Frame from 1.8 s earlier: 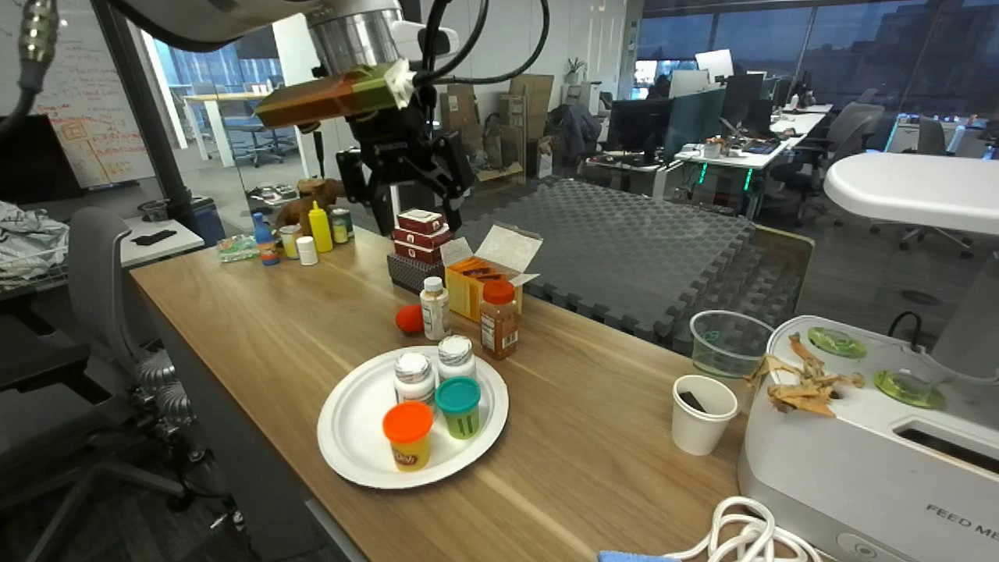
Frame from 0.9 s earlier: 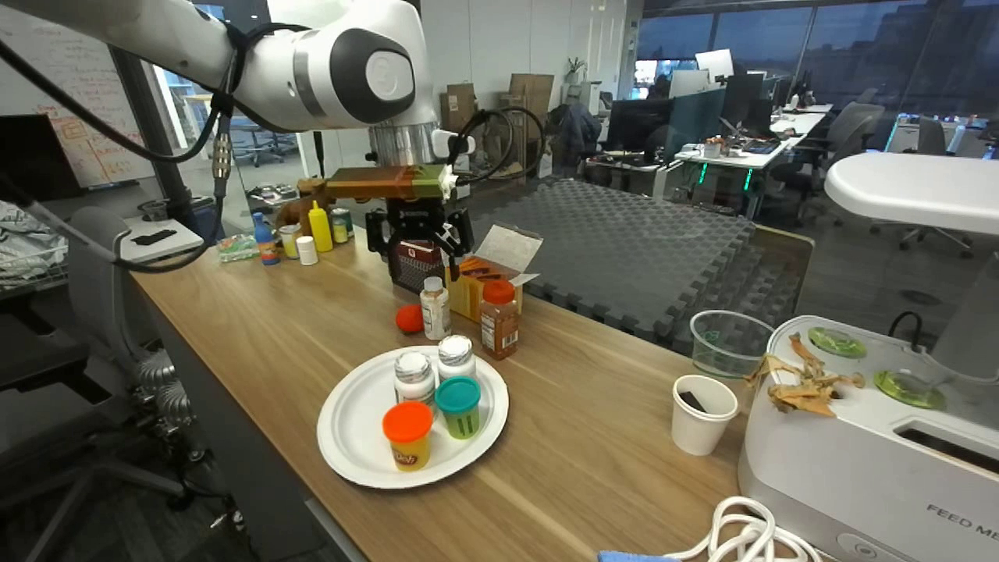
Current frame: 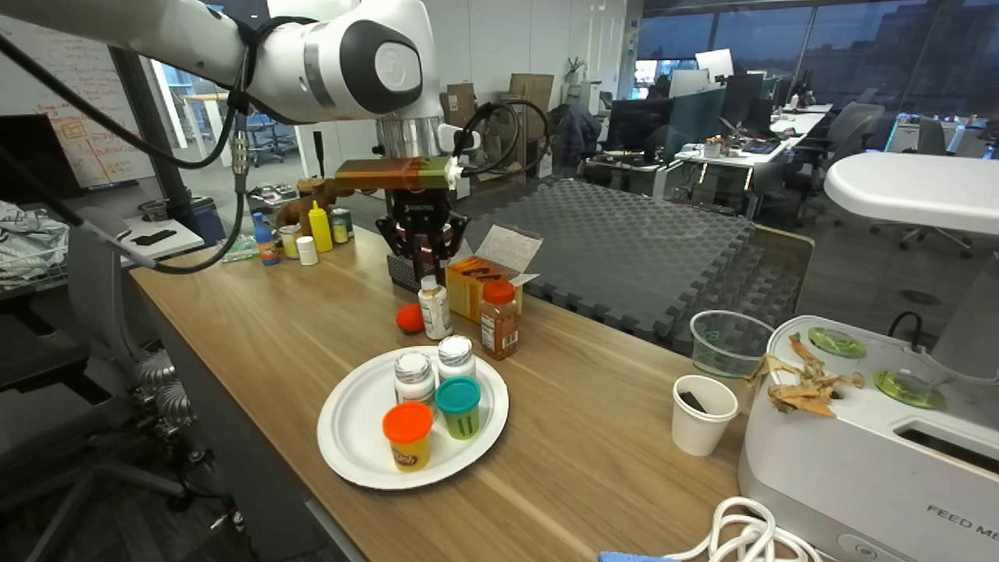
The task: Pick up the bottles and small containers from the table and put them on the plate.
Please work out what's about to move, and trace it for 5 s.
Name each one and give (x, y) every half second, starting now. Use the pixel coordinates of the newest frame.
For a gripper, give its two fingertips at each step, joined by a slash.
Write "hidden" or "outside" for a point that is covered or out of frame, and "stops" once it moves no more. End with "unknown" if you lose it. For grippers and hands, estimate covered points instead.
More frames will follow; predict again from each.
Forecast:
small white bottle with narrow cap: (434, 309) (441, 303) (434, 285) (431, 319) (439, 324) (433, 330) (419, 346) (422, 350) stops
yellow Play-Doh tub with orange lid: (409, 436) (409, 436) (409, 436) (409, 436) (394, 436) stops
gripper: (441, 282)/(424, 282) (447, 277)/(430, 277) (440, 252)/(422, 252) (438, 293)/(420, 291) (449, 300)/(429, 298) (441, 305)/(421, 303) (427, 323)/(407, 321) (432, 326)/(412, 324) (445, 324)/(406, 320) (474, 300)/(411, 299) (527, 284)/(462, 285)

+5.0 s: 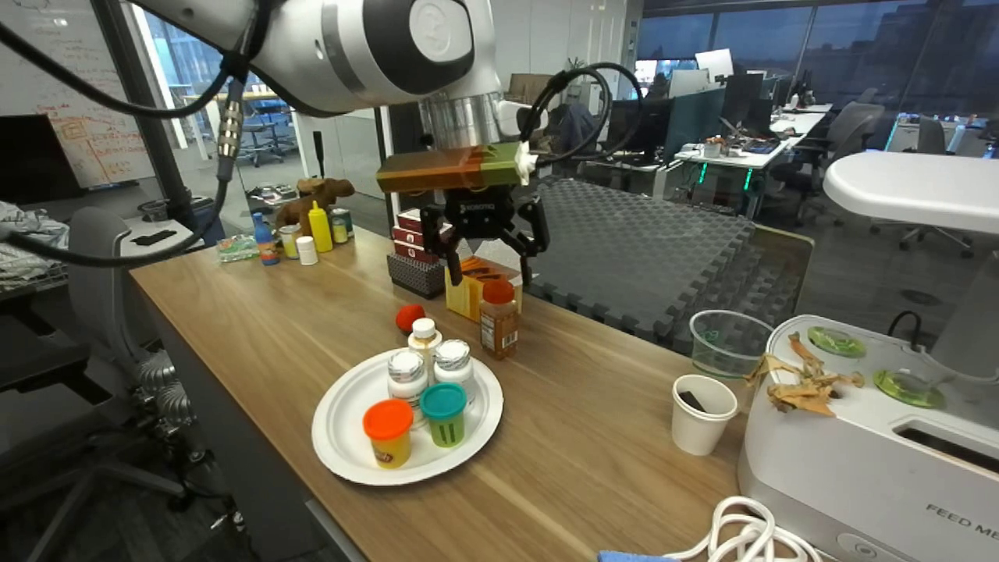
spice bottle with red lid: (498, 320) (498, 320) (498, 320) (493, 318) (489, 317) (482, 311) (448, 288) (415, 279) (382, 326) (382, 347) (392, 355)
gripper: (527, 284)/(462, 285) (531, 284)/(469, 283) (521, 283)/(460, 282) (518, 299)/(459, 296) (506, 304)/(475, 302) (500, 295)/(469, 293) (478, 248)/(447, 248) (427, 253)/(394, 254) (395, 304)/(360, 303) (391, 333)/(356, 331) (407, 338)/(372, 337)

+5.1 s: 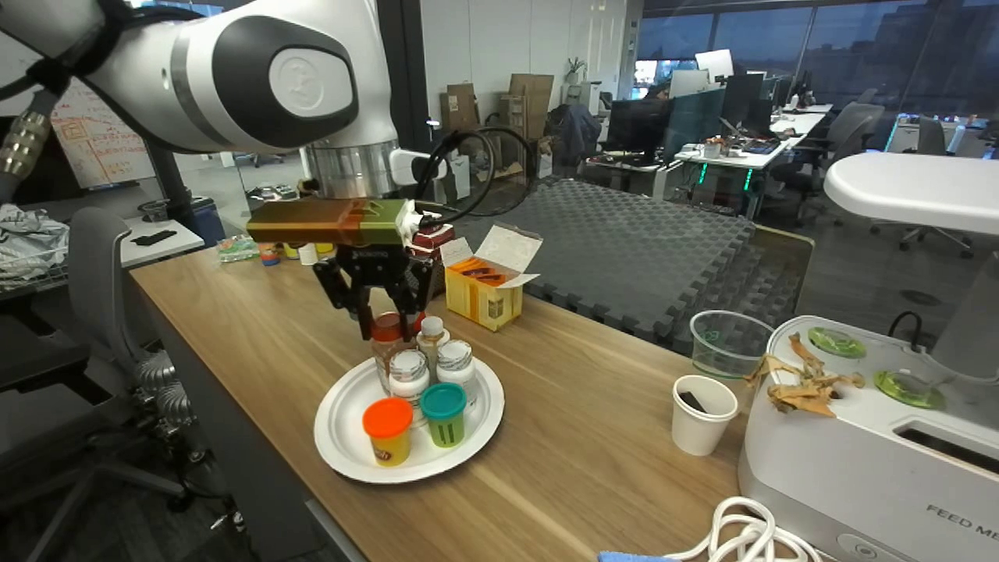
red ball: (410, 318) (410, 318) (410, 318) (410, 318) (410, 318) (410, 318) (410, 318) (411, 315) (420, 269) (428, 223) (401, 237)
gripper: (408, 338)/(373, 337) (423, 327)/(360, 329) (441, 266)/(372, 278) (456, 274)/(395, 283) (438, 315)/(382, 319) (438, 306)/(384, 309) (438, 312)/(389, 314) (429, 319)/(399, 320) (436, 299)/(407, 300) (451, 220)/(420, 223) (441, 223)/(408, 225)

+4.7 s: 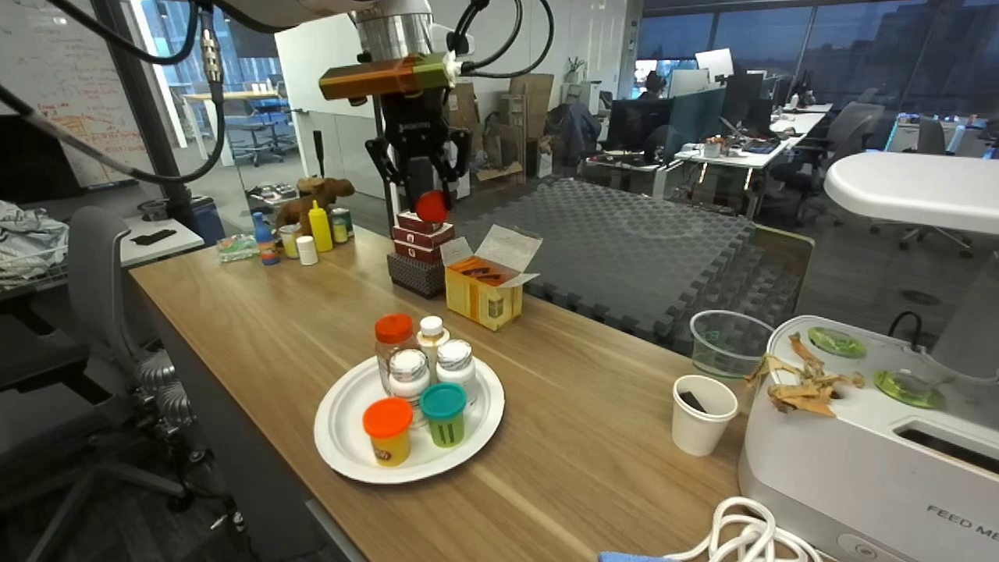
red ball: (431, 208) (387, 252) (343, 296) (302, 342) (323, 386) (340, 388) (340, 391) (355, 394) (360, 405) stops
gripper: (451, 209)/(419, 212) (432, 238)/(399, 239) (382, 276)/(352, 274) (318, 347)/(289, 341) (348, 391)/(317, 383) (363, 391)/(329, 385) (357, 393)/(322, 388) (375, 397)/(340, 391) (393, 397)/(344, 389) (401, 389)/(335, 380) (399, 381)/(331, 375)

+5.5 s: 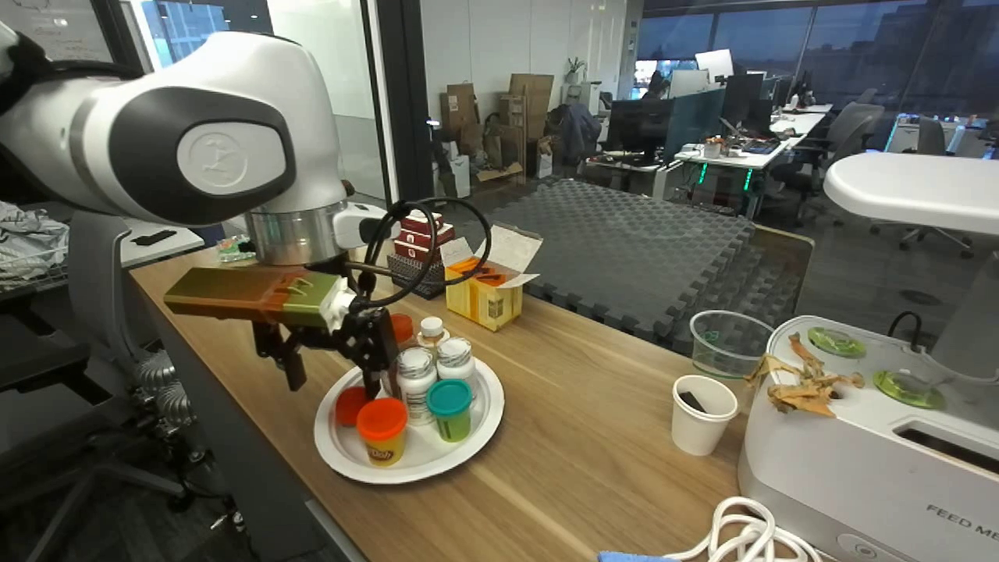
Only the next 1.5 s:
gripper: (372, 394)/(302, 387) (358, 372)/(285, 368) (351, 280)/(278, 281) (356, 186)/(283, 209)

